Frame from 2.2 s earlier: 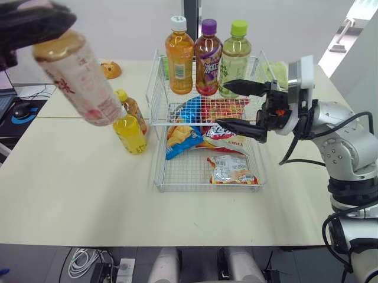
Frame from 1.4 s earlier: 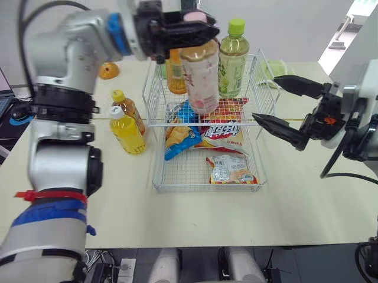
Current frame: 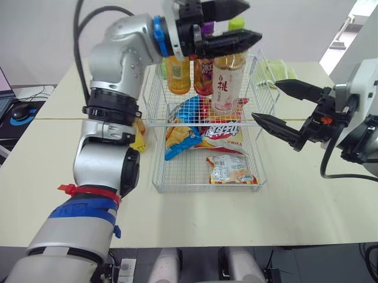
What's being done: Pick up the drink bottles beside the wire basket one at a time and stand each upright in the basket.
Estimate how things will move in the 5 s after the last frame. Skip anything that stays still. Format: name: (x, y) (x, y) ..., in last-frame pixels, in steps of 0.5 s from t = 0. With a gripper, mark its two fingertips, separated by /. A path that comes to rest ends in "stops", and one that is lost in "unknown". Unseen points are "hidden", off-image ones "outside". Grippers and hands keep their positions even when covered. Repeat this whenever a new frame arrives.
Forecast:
left gripper: (250, 6)/(262, 36) (164, 11)/(184, 23) (53, 76)/(84, 84) (22, 155)/(56, 152) (41, 162)/(74, 162) (56, 148)/(89, 152) (79, 126)/(111, 134) (90, 121)/(120, 130) (101, 114)/(129, 123) (113, 105)/(140, 113) (121, 102)/(142, 109)
right gripper: (274, 83)/(252, 114) (264, 74)/(246, 110) (234, 77)/(229, 120) (219, 88)/(219, 132) (221, 88)/(220, 131) (222, 87)/(221, 129) (222, 85)/(219, 127) (223, 85)/(218, 128) (224, 84)/(218, 128) (225, 82)/(217, 126) (225, 81)/(217, 124)

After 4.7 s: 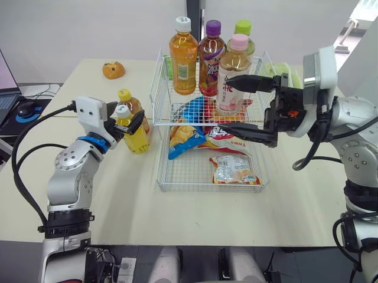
white-capped yellow drink bottle: (131, 130) (131, 130) (125, 127) (112, 120) (112, 68) (141, 44) (171, 55) (187, 67) (195, 73) stops
left gripper: (118, 102)/(144, 110) (123, 102)/(140, 108) (120, 97)/(132, 102) (107, 85)/(119, 92) (102, 28)/(112, 30) (135, 0)/(142, 0) (176, 6)/(182, 13) (200, 23)/(205, 35) (207, 30)/(215, 48) (184, 11)/(200, 40) (89, 32)/(117, 48)
right gripper: (225, 81)/(217, 125) (226, 80)/(217, 123) (226, 79)/(217, 120) (227, 76)/(217, 116) (233, 71)/(220, 107) (251, 67)/(232, 100) (262, 69)/(241, 103) (260, 74)/(239, 110) (257, 77)/(238, 113) (252, 80)/(235, 115) (233, 88)/(222, 126)

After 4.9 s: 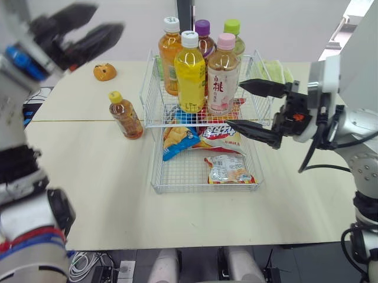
yellow-capped iced tea bottle: (132, 114) (132, 114) (132, 114) (132, 114) (132, 114) (127, 110) (114, 100) (102, 90) (125, 52) (160, 54) (166, 72)
left gripper: (97, 6)/(124, 25) (56, 135)/(87, 139) (59, 142)/(91, 144) (94, 102)/(123, 108) (109, 94)/(135, 99) (114, 82)/(136, 87) (105, 67)/(121, 73) (96, 52)/(106, 59) (126, 3)/(133, 8) (165, 13)/(172, 18) (174, 34)/(182, 48)
right gripper: (239, 84)/(226, 121) (210, 102)/(208, 144) (214, 99)/(211, 140) (221, 90)/(213, 130) (225, 89)/(215, 129) (227, 87)/(216, 128) (228, 85)/(217, 125) (228, 83)/(217, 123) (228, 80)/(216, 121) (232, 78)/(218, 119) (234, 78)/(220, 118)

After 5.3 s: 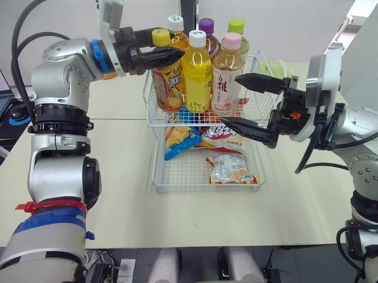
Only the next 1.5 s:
left gripper: (175, 34)/(185, 53) (108, 37)/(126, 52) (57, 59)/(82, 69) (72, 158)/(99, 162)
right gripper: (234, 78)/(220, 119) (271, 58)/(254, 95) (302, 57)/(283, 88) (314, 133)/(297, 146)

